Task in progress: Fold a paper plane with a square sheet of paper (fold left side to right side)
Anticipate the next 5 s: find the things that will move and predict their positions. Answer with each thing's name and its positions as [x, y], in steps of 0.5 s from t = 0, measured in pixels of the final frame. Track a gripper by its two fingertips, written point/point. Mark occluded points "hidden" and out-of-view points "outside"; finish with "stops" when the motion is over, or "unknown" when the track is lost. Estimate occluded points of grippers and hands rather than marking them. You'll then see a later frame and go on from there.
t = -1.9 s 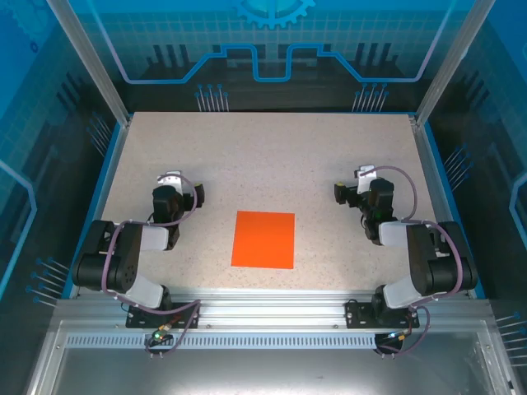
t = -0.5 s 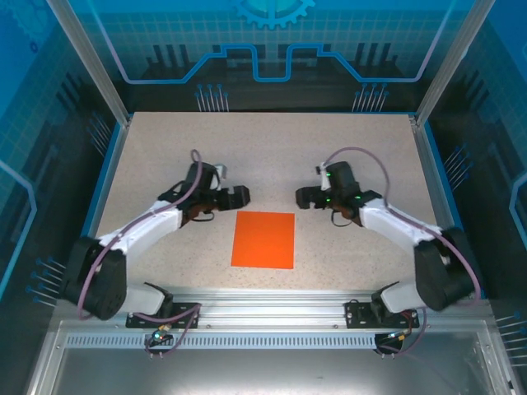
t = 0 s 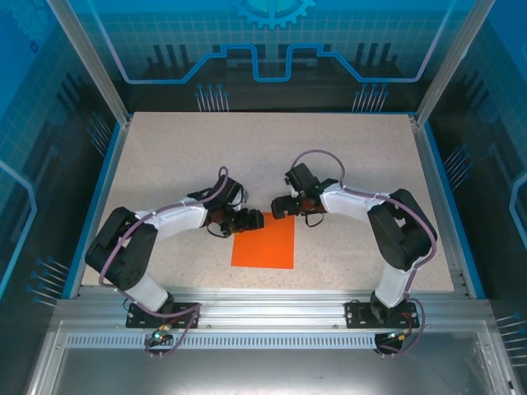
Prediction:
orange paper sheet: [263, 239] [263, 239] [266, 238] [266, 239] [266, 239] [266, 239] [272, 226] [281, 203] [288, 185] [287, 193] [284, 215]
robot's left gripper: [243, 230]/[261, 226] [239, 255]/[259, 252] [241, 256]/[262, 253] [242, 254]/[263, 251] [225, 223]/[246, 216] [225, 224]/[245, 218] [224, 220]/[244, 215] [233, 180]/[252, 190] [254, 169]/[265, 187] [261, 187]/[261, 188] [262, 206]/[262, 206]
robot's right gripper: [278, 211]/[303, 207] [275, 218]/[300, 214] [266, 231]/[290, 226] [274, 239]/[284, 237] [289, 225]/[293, 225] [284, 230]/[286, 230] [293, 215]/[293, 215] [319, 181]/[319, 181] [326, 192]/[326, 192] [325, 184]/[325, 184] [315, 199]/[323, 195]

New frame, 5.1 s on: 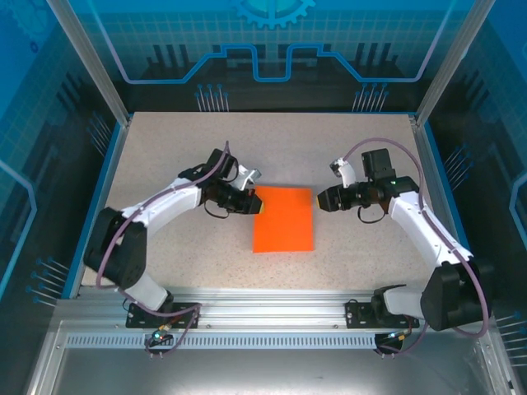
orange paper sheet: [283, 219] [283, 217] [286, 217] [287, 216] [288, 215] [288, 215] [289, 214] [291, 211] stops
robot's left gripper: [262, 211]/[263, 211] [266, 207]/[266, 207] [267, 204]/[275, 203] [277, 206]/[287, 201] [281, 206]/[288, 203] [282, 205]/[287, 203] [281, 205]/[287, 202] [267, 206]/[279, 203] [271, 212]/[284, 209] [275, 214]/[287, 212] [278, 214]/[291, 212]
robot's right gripper: [317, 201]/[327, 197] [304, 223]/[311, 223] [298, 228]/[306, 228] [296, 225]/[304, 226] [299, 214]/[306, 216] [293, 203]/[299, 207] [291, 210]/[291, 210] [296, 204]/[296, 204] [300, 208]/[300, 208] [304, 206]/[310, 208] [317, 206]/[326, 209]

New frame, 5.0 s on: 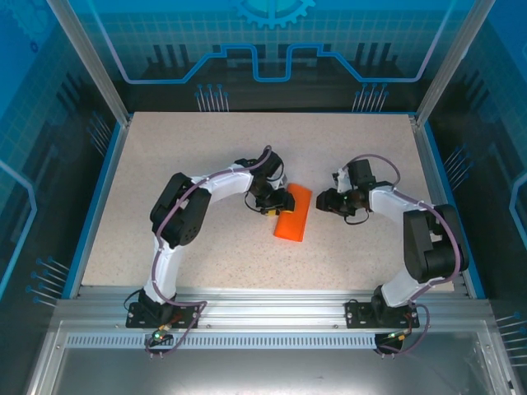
robot's right gripper: [317, 206]/[326, 209] [318, 211]/[329, 214] [318, 213]/[329, 216] [318, 213]/[329, 217] [317, 214]/[328, 218] [317, 214]/[328, 218] [315, 213]/[327, 217] [315, 213]/[326, 217] [310, 212]/[313, 214] [304, 214]/[305, 215] [304, 215]/[305, 216]

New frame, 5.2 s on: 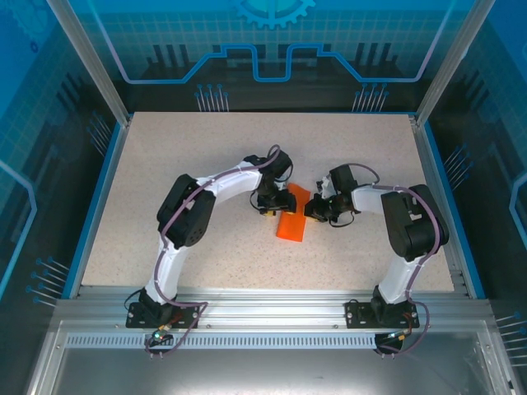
robot's left gripper: [274, 214]/[290, 213] [290, 208]/[298, 207] [287, 218]/[294, 217] [283, 221]/[290, 221] [284, 221]/[289, 221] [283, 222]/[289, 222] [280, 233]/[287, 234] [275, 249]/[282, 249] [290, 222]/[297, 222] [286, 231]/[294, 232] [286, 232]/[294, 231]
robot's right gripper: [304, 216]/[305, 216] [303, 216]/[305, 216] [304, 216]/[305, 216] [303, 215]/[305, 216] [294, 202]/[296, 203] [295, 207]/[297, 207] [295, 208]/[296, 209] [294, 210]/[295, 210] [294, 210]/[295, 210] [293, 209]/[295, 210] [308, 193]/[312, 194]

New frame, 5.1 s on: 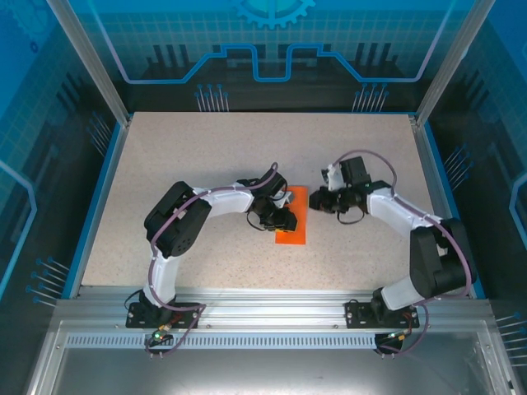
robot's left gripper: [286, 231]/[294, 231] [287, 231]/[295, 231] [287, 230]/[296, 230] [288, 223]/[296, 223] [286, 218]/[295, 218] [287, 214]/[295, 214] [289, 203]/[298, 202] [293, 197]/[303, 195] [299, 192]/[308, 189] [301, 186]/[310, 183] [290, 176]/[300, 173]
robot's right gripper: [308, 205]/[310, 205] [301, 237]/[302, 237] [301, 236]/[301, 236] stops

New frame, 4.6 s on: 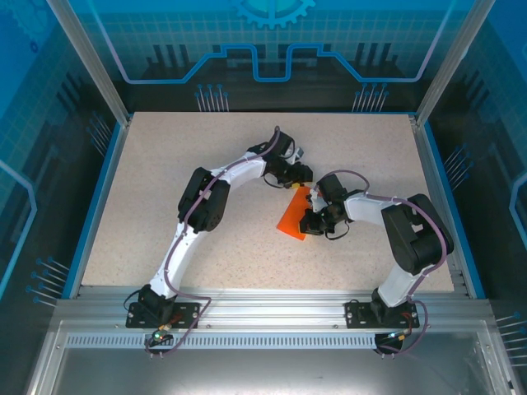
robot's left gripper: [301, 185]/[310, 182] [282, 178]/[292, 175] [271, 206]/[282, 203] [274, 214]/[285, 212] [249, 206]/[264, 206] [246, 212]/[261, 216] [284, 231]/[300, 241] [299, 232]/[318, 244] [297, 233]/[311, 243] [300, 235]/[305, 238] [302, 237]/[303, 237]
robot's right gripper: [302, 233]/[302, 233] [303, 234]/[305, 235] [314, 206]/[329, 208] [308, 206]/[316, 209] [300, 206]/[300, 206] [292, 205]/[292, 205] [295, 208]/[295, 208] [297, 207]/[301, 209] stops

